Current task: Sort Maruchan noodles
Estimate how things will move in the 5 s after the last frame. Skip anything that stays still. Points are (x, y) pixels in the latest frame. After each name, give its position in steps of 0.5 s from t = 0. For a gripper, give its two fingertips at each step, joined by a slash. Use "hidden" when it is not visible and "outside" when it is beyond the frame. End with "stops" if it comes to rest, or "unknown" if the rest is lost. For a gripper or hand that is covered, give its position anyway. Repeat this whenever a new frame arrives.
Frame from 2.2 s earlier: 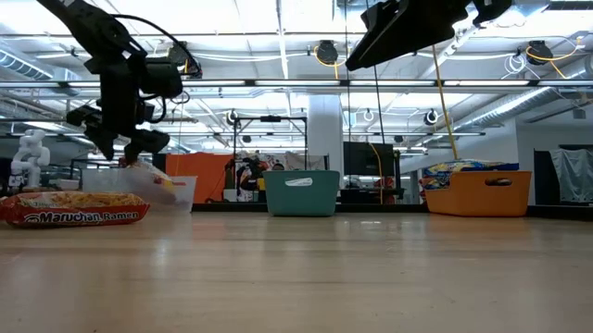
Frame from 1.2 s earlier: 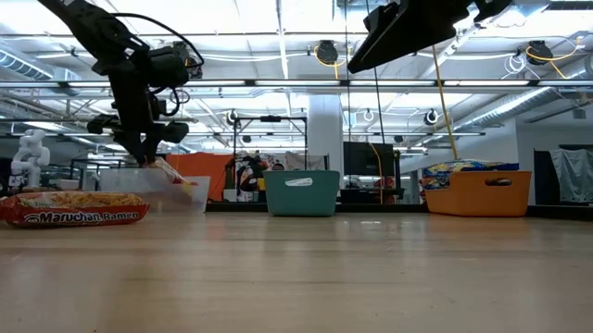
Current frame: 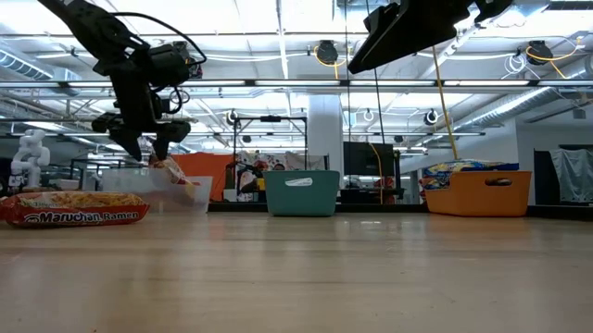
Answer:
translucent white plastic bin: (156, 191) (164, 191) (170, 191) (170, 191) (170, 191) (173, 191) stops
red Maruchan ramen packet: (172, 177) (178, 176) (183, 176) (183, 176) (183, 179) (186, 180) (189, 173) (179, 157) (174, 165) (174, 179) (174, 184)
robot's left gripper: (142, 160)/(164, 163) (160, 145)/(188, 146) (159, 153)/(188, 152) (157, 160)/(186, 159) (163, 160)/(179, 160) (172, 171)/(185, 171) (184, 167)/(185, 167) (188, 128)/(188, 128) (185, 153)/(185, 153) (171, 148)/(179, 153) (170, 168)/(177, 171)

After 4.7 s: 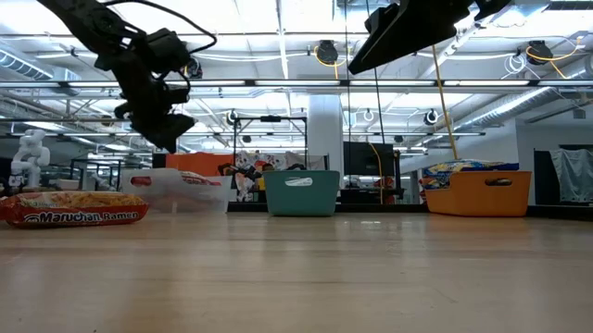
translucent white plastic bin: (175, 191) (170, 191) (155, 191) (145, 191) (145, 191) (143, 191) (132, 191) (123, 191) stops
red Maruchan ramen packet: (174, 184) (169, 181) (155, 176) (148, 175) (149, 176) (147, 177) (135, 179) (123, 182) stops
robot's left gripper: (164, 148)/(175, 152) (170, 177)/(176, 180) (136, 177)/(142, 181) (147, 171)/(153, 174) (193, 167)/(199, 167) (197, 189)/(202, 190) (195, 186)/(200, 189) (180, 181)/(185, 184) (194, 141)/(199, 143) (155, 156)/(158, 154) (121, 164)/(123, 161)
robot's right gripper: (366, 63)/(355, 69) (364, 61)/(354, 68) (369, 67)/(358, 72) (370, 68)/(360, 74) (366, 64)/(356, 70) (356, 53)/(347, 60) (332, 16)/(326, 27) (338, 26)/(331, 36) (337, 31)/(330, 39) (355, 28)/(347, 39) outside/(370, 5)

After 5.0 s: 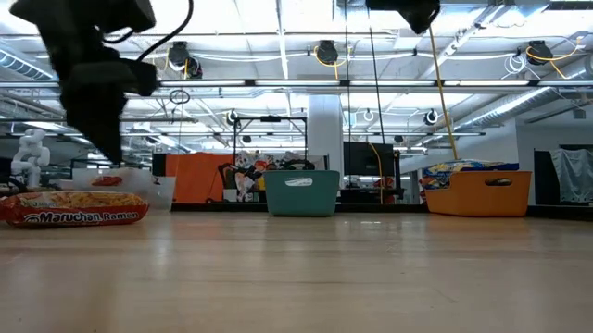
red Maruchan roast beef ramen packet: (73, 209) (73, 209) (73, 209) (72, 209) (63, 209) (53, 210) (53, 210) (47, 210) (19, 208) (6, 210) (6, 210)
robot's left gripper: (121, 164)/(123, 161) (18, 166)/(14, 163) outside (13, 185)/(10, 191) (5, 197)/outside outside (1, 181)/outside (10, 178)/outside outside outside outside
robot's right gripper: outside/(370, 5) outside outside outside outside outside outside outside outside outside outside

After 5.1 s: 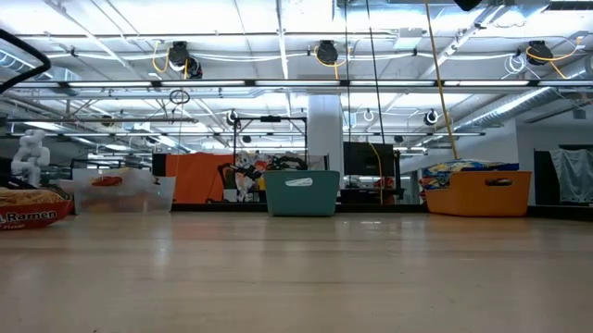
red Maruchan roast beef ramen packet: (6, 210) (6, 210) (23, 207) (92, 199) (137, 179) (152, 161) (149, 132) (137, 95) (126, 119) (134, 125) (129, 136)
robot's left gripper: outside outside outside (30, 195)/(30, 195) (125, 152)/(125, 152) (153, 131)/(153, 131) (156, 92)/(156, 92) (125, 72)/(125, 72) (103, 95)/(103, 95) (119, 102)/(119, 102) (100, 121)/(100, 121)

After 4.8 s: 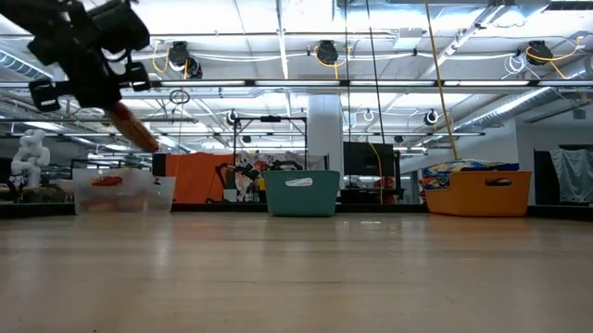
red Maruchan roast beef ramen packet: (132, 126) (125, 151) (137, 164) stops
robot's left gripper: (109, 104)/(110, 104) (96, 137)/(96, 137) (105, 152)/(119, 148) (127, 132)/(141, 129) (168, 79)/(174, 77) (154, 68)/(154, 68) (147, 83)/(147, 83) (153, 77)/(153, 76) (156, 115)/(156, 115) stops
robot's right gripper: outside outside outside outside outside outside outside outside (439, 3)/(439, 3) (468, 29)/(468, 29) (480, 42)/(480, 42)

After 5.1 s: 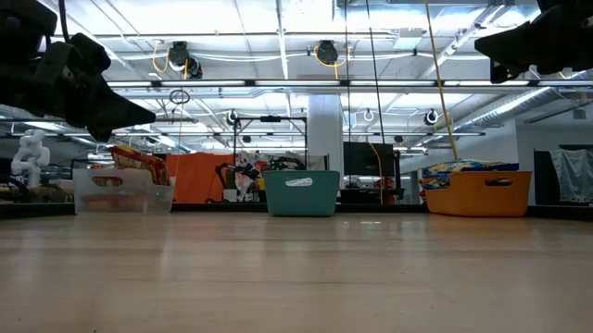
robot's left gripper: (155, 119)/(154, 119) (155, 119)/(155, 118) (155, 118)/(155, 118) (155, 119)/(155, 118) (155, 119)/(154, 119) (154, 120)/(154, 120) (152, 118)/(152, 117) (142, 96)/(142, 95) (134, 71)/(134, 71) (139, 98)/(138, 98) (143, 83)/(142, 83)
robot's right gripper: (481, 40)/(481, 40) (499, 44)/(499, 44) (532, 15)/(532, 15) (497, 55)/(497, 55) (471, 85)/(471, 85) (475, 86)/(475, 86) (469, 91)/(469, 91) stops

